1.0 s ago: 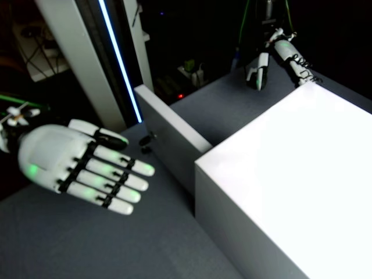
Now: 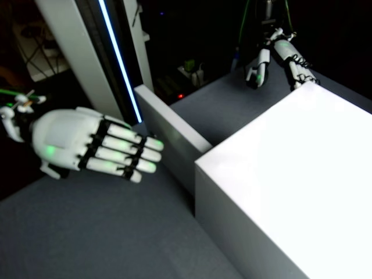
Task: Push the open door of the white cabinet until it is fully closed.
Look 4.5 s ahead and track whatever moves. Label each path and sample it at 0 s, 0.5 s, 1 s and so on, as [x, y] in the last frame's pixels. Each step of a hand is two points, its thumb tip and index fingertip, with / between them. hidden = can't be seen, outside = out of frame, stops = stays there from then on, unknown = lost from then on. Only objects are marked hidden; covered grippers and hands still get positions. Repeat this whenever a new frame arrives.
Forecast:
white cabinet door: [173, 141] [177, 139] [209, 128] [217, 128] [226, 128] hidden hidden hidden hidden hidden
left robot hand: [132, 130]/[162, 146] [138, 124]/[170, 137] [163, 117]/[193, 122] [178, 114]/[207, 114] [195, 113]/[224, 110] [208, 116]/[236, 113] [213, 116]/[241, 113] [204, 105]/[234, 100] [173, 104]/[205, 108] [139, 113]/[173, 129]
right robot hand: [259, 86]/[298, 90] [259, 87]/[301, 88] [259, 85]/[302, 88] [260, 86]/[304, 88] [260, 86]/[305, 88] [260, 86]/[306, 87] [261, 85]/[306, 87] [261, 85]/[306, 87] [262, 82]/[309, 83] [265, 79]/[314, 79]

